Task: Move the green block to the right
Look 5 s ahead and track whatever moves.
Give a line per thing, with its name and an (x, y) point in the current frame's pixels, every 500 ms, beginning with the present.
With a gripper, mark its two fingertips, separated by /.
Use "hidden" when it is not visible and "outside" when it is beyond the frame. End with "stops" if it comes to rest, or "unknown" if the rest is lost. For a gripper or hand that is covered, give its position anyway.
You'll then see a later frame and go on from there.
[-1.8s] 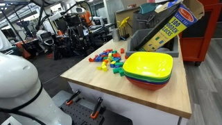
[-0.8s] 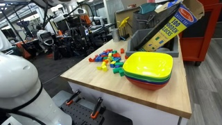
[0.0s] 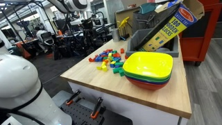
green wooden block: (114, 52) (114, 52) (114, 52) (114, 52) (114, 52) (114, 52) (114, 52) (114, 52) (114, 52) (114, 50) (114, 45)
gripper: (95, 43)/(88, 43) (98, 46)/(92, 45) (101, 47)/(94, 46) (106, 45)/(99, 44) (111, 45)/(105, 44) (116, 47)/(110, 46) (118, 49)/(112, 48) (118, 52)/(113, 50) (116, 52)/(114, 51) (116, 51)/(114, 50) (115, 45)/(114, 44)

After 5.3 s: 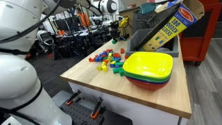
green wooden block: (114, 42) (119, 41) (124, 41) hidden hidden hidden hidden hidden hidden hidden hidden
gripper: (116, 42)/(114, 42) (121, 40)/(119, 40) (128, 42)/(126, 42) (132, 46)/(131, 46) (130, 48)/(127, 48) (115, 46)/(110, 47) (104, 45)/(98, 46) (102, 47)/(97, 48) (100, 50)/(94, 51) (94, 57)/(89, 57) (87, 68)/(81, 66)

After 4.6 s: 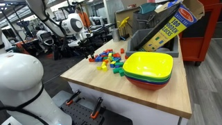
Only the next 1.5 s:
gripper: (93, 59)/(87, 58) (86, 70)/(80, 67) (83, 61)/(75, 60) (65, 55)/(56, 55)

